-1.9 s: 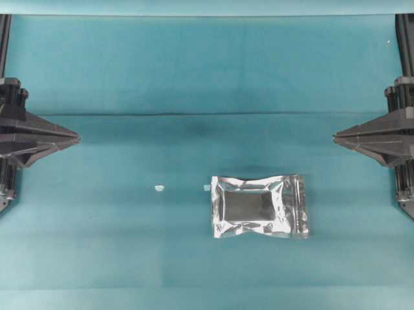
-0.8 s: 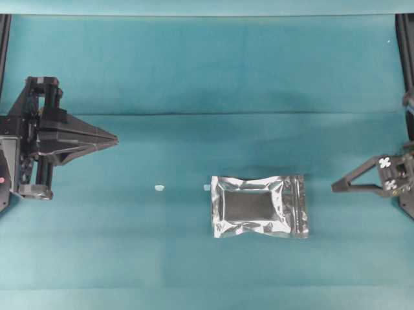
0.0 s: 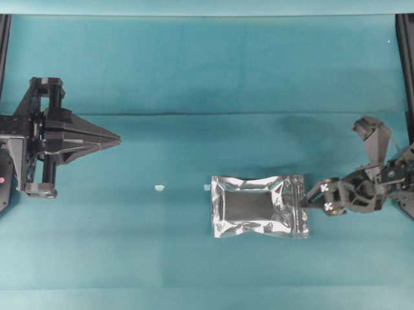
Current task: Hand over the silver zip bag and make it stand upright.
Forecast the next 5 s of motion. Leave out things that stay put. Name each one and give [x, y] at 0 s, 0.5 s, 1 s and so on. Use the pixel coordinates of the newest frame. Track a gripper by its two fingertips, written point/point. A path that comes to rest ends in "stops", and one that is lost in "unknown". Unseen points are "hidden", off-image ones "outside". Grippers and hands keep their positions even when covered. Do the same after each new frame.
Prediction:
silver zip bag: [259, 206] [259, 206] [257, 207] [256, 208] [264, 203] [276, 189] [241, 184] [225, 175] [217, 172] [215, 170] [214, 168]
robot's left gripper: [121, 138]/[121, 138] [121, 135]/[121, 135] [120, 134]/[120, 134] [120, 134]/[120, 134] [120, 136]/[120, 136] [119, 137]/[119, 137] [114, 139]/[114, 139] [114, 139]/[114, 139] [119, 140]/[119, 149] [138, 135]/[140, 176] [169, 150]/[172, 188]
robot's right gripper: [299, 202]/[321, 200] [280, 200]/[303, 199] [275, 205]/[293, 203] [284, 206]/[286, 206] [286, 195]/[287, 194] [291, 181]/[293, 179] [250, 165]/[250, 161] [228, 162]/[228, 159] [222, 163]/[222, 159] [219, 163]/[219, 160] [216, 165]/[216, 162]

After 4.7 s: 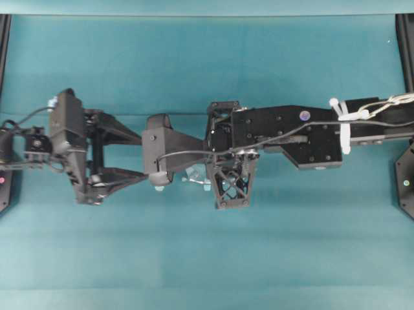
robot's left gripper: [150, 138]/[153, 177] [185, 152]/[189, 189] [209, 155]/[214, 191] [217, 153]/[222, 182] [217, 163]/[219, 178] [216, 163]/[219, 177] [212, 165]/[215, 177] [212, 166]/[214, 177] [212, 168]/[214, 180] stops
robot's right gripper: [218, 165]/[218, 162] [216, 166]/[215, 162] [215, 166]/[215, 163] [215, 167]/[214, 163] [215, 166]/[214, 162] [216, 180]/[213, 149] [229, 174]/[228, 126] [257, 164]/[262, 114] [289, 167]/[290, 115] [315, 170]/[317, 121] [315, 171]/[317, 122]

